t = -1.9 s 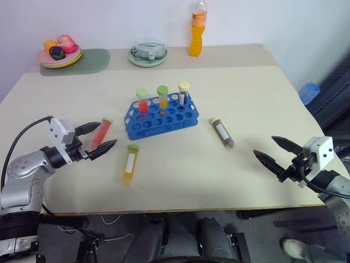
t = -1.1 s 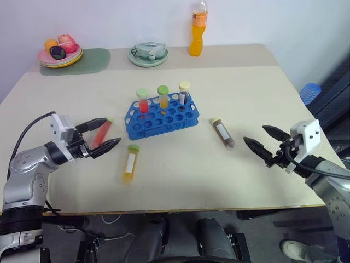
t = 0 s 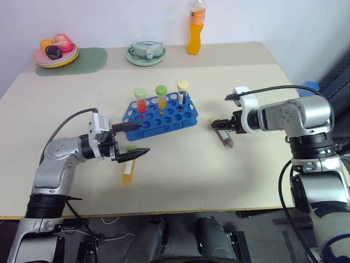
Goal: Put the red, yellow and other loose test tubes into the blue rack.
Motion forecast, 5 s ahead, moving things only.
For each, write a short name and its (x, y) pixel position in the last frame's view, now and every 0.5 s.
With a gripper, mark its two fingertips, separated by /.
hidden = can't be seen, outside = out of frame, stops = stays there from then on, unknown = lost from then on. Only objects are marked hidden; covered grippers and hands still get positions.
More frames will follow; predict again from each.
brown test tube with cream cap: (223, 133) (223, 130) (219, 134) (196, 101) (186, 97) (182, 100) (184, 101) (185, 103) (184, 108) (183, 110) (189, 110)
left gripper: (143, 125)/(150, 149) (146, 129)/(153, 152) (147, 124)/(156, 146) (139, 113)/(153, 131) (130, 108)/(147, 123) (123, 105)/(143, 121) (121, 105)/(142, 120) (123, 100)/(144, 114) (119, 99)/(141, 111) (104, 97)/(129, 103) (104, 136)/(118, 132)
right gripper: (211, 125)/(225, 123) (214, 128)/(225, 121) (209, 133)/(217, 124) (187, 94)/(200, 88) (178, 89)/(191, 85) (174, 91)/(186, 88) (177, 92)/(189, 90) (177, 96)/(190, 92) (175, 98)/(188, 91) (188, 113)/(198, 102) (215, 136)/(221, 120)

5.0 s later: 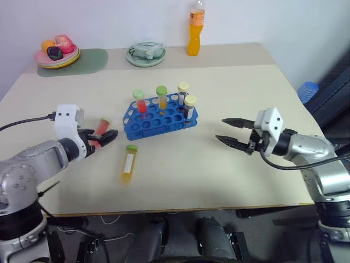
yellow test tube with green cap: (129, 164) (129, 164) (131, 163) (134, 163) (134, 163) (130, 162) (126, 151) (123, 131) (147, 108) (168, 108) (174, 109)
left gripper: (104, 136)/(118, 132) (118, 154)/(124, 151) (126, 152)/(137, 151) (130, 151)/(144, 149) (130, 151)/(144, 149) (127, 152)/(138, 150) (125, 140)/(135, 141) (124, 118)/(136, 121) (145, 92)/(158, 99) (164, 94)/(177, 101) (171, 95)/(187, 104)
right gripper: (215, 136)/(221, 120) (219, 142)/(224, 125) (220, 150)/(224, 133) (220, 161)/(222, 142) (221, 169)/(223, 147) (221, 173)/(223, 150) (221, 169)/(222, 147) (221, 163)/(222, 142) (223, 161)/(227, 141) (229, 157)/(234, 138) (230, 156)/(236, 137)

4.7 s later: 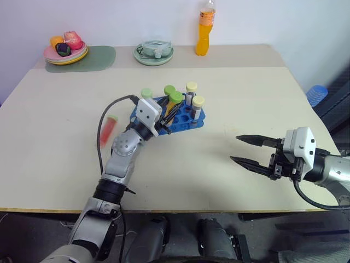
brown test tube with cream cap: (196, 111) (196, 111) (196, 111) (195, 110) (193, 110) (191, 110) stops
yellow test tube with green cap: (173, 108) (175, 109) (177, 110) (175, 111) (172, 112) (170, 113) stops
red test tube with light green cap: (106, 131) (106, 131) (106, 131) (105, 132) (103, 132) (102, 133) (101, 133) (101, 133) (101, 134) (102, 134) (111, 126)
left gripper: (169, 96)/(183, 102) (172, 95)/(189, 106) (175, 94)/(195, 110) (160, 94)/(179, 111) (132, 104)/(150, 115) (104, 115)/(122, 118) (99, 121)/(117, 123) (97, 128)/(116, 131) (98, 129)/(112, 132) (99, 130)/(108, 133) (108, 120)/(118, 124)
right gripper: (230, 157)/(235, 138) (230, 155)/(236, 136) (230, 153)/(237, 135) (224, 151)/(231, 133) (217, 149)/(222, 132) (209, 148)/(214, 130) (208, 151)/(213, 133) (207, 154)/(213, 137) (202, 154)/(208, 135) (197, 152)/(202, 131) (200, 154)/(204, 134)

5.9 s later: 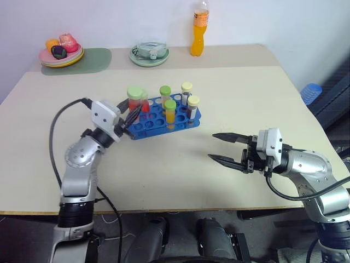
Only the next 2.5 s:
red test tube with light green cap: (135, 106) (151, 112) (149, 113) (148, 115) (147, 119) (147, 119)
left gripper: (130, 98)/(142, 105) (147, 107)/(159, 111) (144, 108)/(156, 114) (141, 110)/(155, 117) (140, 107)/(163, 121) (138, 108)/(161, 123)

